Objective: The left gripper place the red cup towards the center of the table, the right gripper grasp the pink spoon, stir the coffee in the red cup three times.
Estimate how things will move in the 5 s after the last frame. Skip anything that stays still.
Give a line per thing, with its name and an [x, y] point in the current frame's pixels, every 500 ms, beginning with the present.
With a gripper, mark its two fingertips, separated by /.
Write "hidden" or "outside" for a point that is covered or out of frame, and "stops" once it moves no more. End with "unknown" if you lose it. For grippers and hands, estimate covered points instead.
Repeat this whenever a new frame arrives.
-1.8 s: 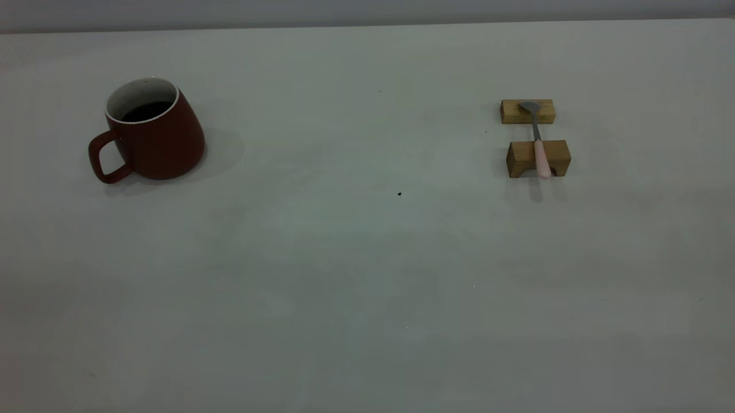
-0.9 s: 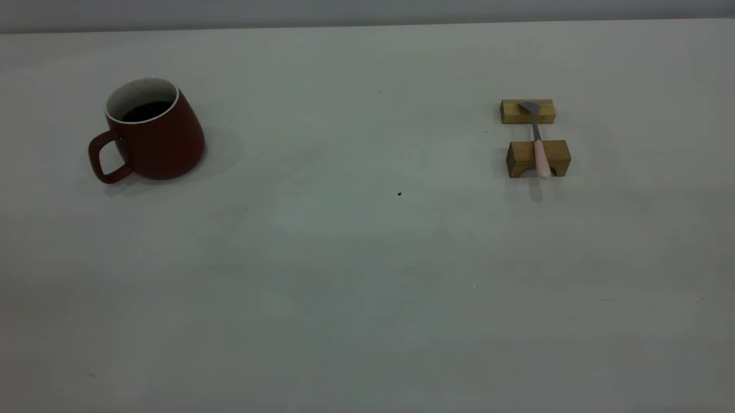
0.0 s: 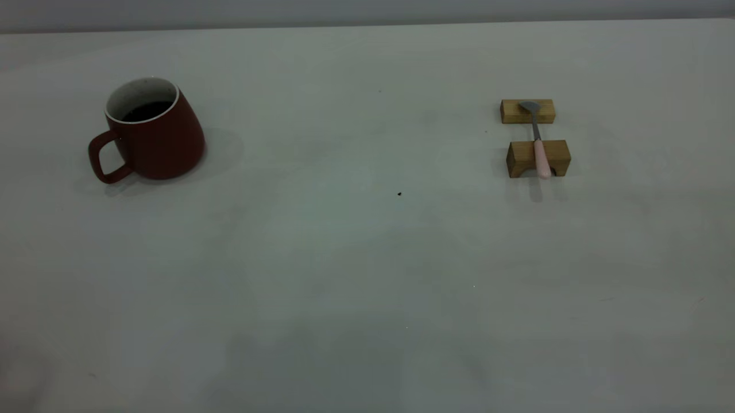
red cup: [150, 131] [150, 131] [150, 131] [151, 130] [161, 126] [208, 118] [242, 114] [269, 111] stops
robot's left gripper: outside outside [38, 92]/[86, 114] [84, 131]/[119, 153] [108, 135]/[136, 156] [163, 131]/[182, 151] [218, 127]/[234, 150] [237, 128]/[251, 153] [236, 125]/[252, 150] [165, 19]/[212, 49] outside

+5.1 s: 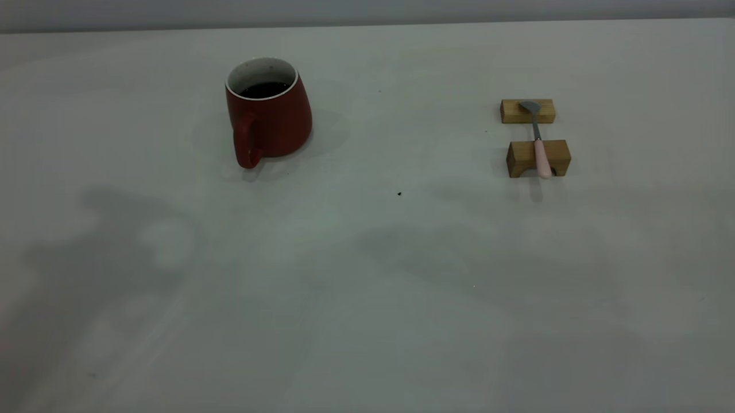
robot's right gripper: outside outside outside outside outside outside outside [628, 123]/[699, 119] [513, 174]/[568, 165] [511, 182]/[559, 169] [535, 171]/[583, 159]

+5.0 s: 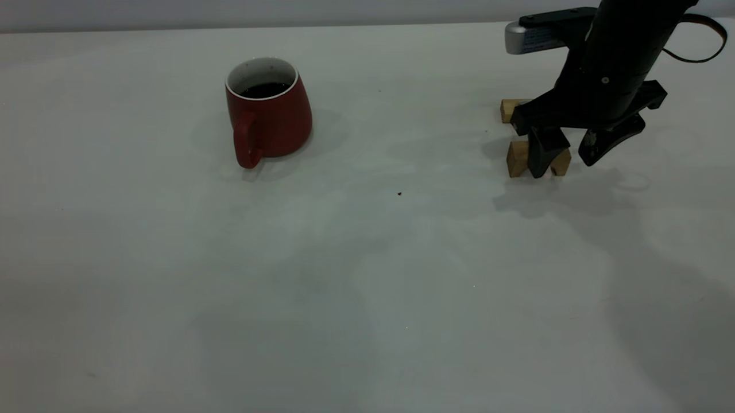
pink-handled spoon: hidden [537, 137] [534, 61] hidden [273, 18] [268, 35] [258, 68] [257, 86] [262, 91] [283, 81] [261, 91]
robot's right gripper: [535, 171]/[583, 159] [536, 187]/[578, 175] [559, 160]/[568, 158] [459, 22]/[470, 31] outside outside [202, 9]/[200, 20] [212, 28]/[211, 38] [221, 44]/[219, 53] [245, 35]/[244, 45] [219, 43]/[218, 52]

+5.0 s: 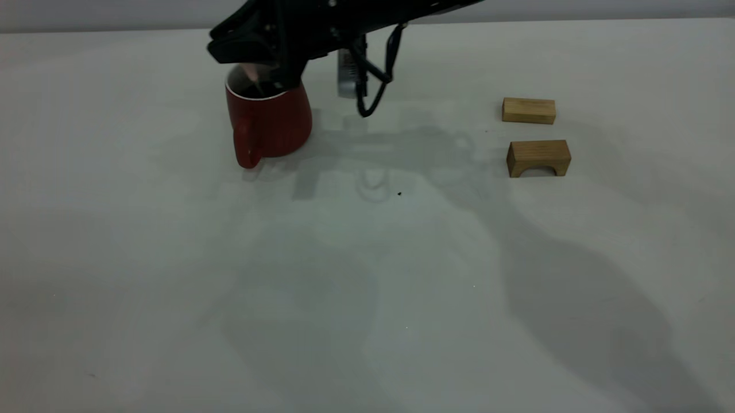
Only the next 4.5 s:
robot's right gripper: [219, 43]/[218, 52] [228, 46]/[228, 55] [231, 46]/[242, 92] outside outside outside outside outside outside outside

